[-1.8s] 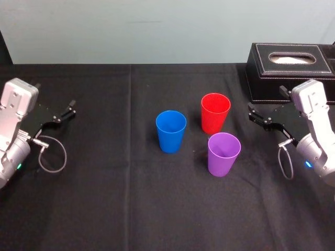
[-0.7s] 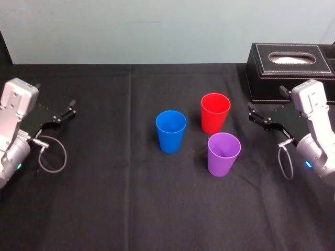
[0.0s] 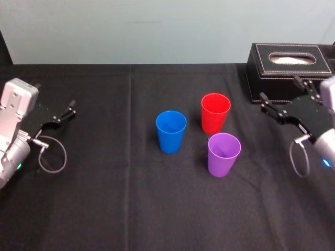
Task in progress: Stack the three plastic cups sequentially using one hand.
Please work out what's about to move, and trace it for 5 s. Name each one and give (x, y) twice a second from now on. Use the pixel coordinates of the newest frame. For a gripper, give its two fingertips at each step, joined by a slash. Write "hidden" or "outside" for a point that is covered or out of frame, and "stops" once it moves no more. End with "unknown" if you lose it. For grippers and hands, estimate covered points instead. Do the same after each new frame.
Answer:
purple plastic cup: (224, 154) (224, 154) (224, 154) (224, 154) (224, 154) (224, 154) (225, 149) (228, 118) (227, 95) (221, 85) (218, 83)
robot's right gripper: (261, 91)/(293, 77) (265, 128)/(292, 109) (242, 172)/(266, 150) (220, 163)/(243, 142) (207, 159)/(230, 139) (206, 157)/(229, 138) (210, 151)/(227, 136) (210, 123)/(229, 107) (213, 91)/(232, 76) (206, 84)/(224, 71) (203, 81)/(222, 68)

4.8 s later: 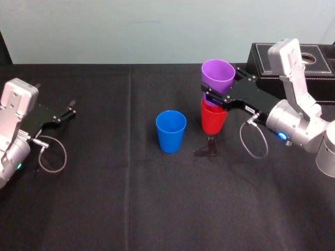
purple plastic cup: (218, 82) (218, 85) (217, 89) (217, 92) (217, 95) (215, 103) (214, 108) stops
robot's right gripper: (203, 82)/(221, 68) (204, 81)/(222, 68) (204, 85)/(222, 72) (203, 92)/(220, 80) (203, 94)/(221, 83) (201, 97)/(224, 81) (200, 91)/(225, 73) (200, 119)/(224, 97) (187, 160)/(208, 136) (168, 152)/(188, 130) (155, 137)/(178, 118)

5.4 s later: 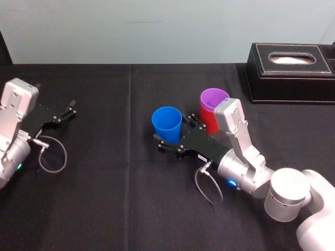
blue plastic cup: (167, 128) (170, 127) (170, 127) (169, 126) (173, 117) (187, 99) (203, 89) (219, 79) (221, 81) (220, 86) (218, 92)
robot's right gripper: (154, 134)/(177, 115) (155, 131)/(178, 112) (154, 128)/(177, 110) (154, 127)/(176, 111) (158, 123)/(175, 110) (176, 83)/(195, 70) (200, 63)/(219, 52) (209, 71)/(229, 61) (206, 80)/(225, 70) (205, 88)/(223, 78) (205, 90)/(223, 80)

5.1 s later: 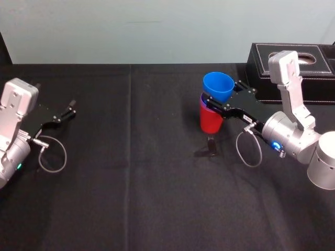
blue plastic cup: (218, 93) (217, 97) (216, 101) (215, 105) stops
robot's right gripper: (205, 90)/(223, 80) (202, 92)/(227, 78) (217, 85)/(246, 71) (240, 102)/(273, 94) (239, 115)/(271, 109) stops

